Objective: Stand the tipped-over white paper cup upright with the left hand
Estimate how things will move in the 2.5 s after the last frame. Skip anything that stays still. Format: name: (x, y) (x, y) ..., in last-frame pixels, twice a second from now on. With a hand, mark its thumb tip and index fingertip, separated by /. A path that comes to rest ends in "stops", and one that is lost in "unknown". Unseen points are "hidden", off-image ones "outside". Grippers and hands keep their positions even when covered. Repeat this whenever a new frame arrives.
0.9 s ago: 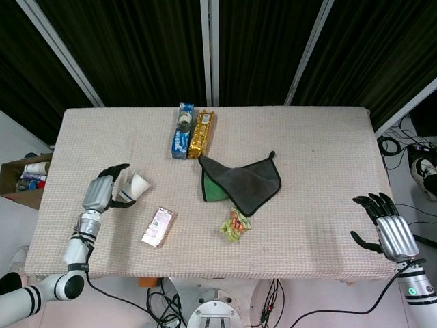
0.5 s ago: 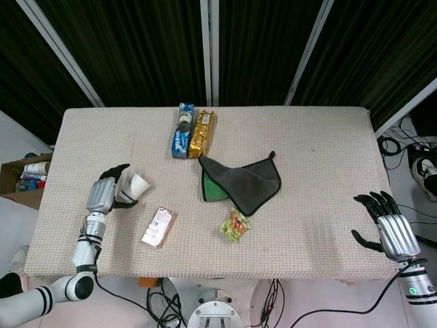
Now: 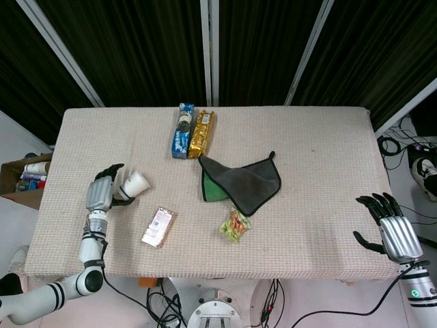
white paper cup: (135, 185) (132, 180) (133, 179) (137, 177) (142, 176) (143, 176)
left robot hand: (135, 198)/(124, 165) (132, 193)/(128, 172) (133, 186)/(135, 169) (137, 180)/(147, 169) (143, 177)/(154, 161) (110, 191)/(110, 164)

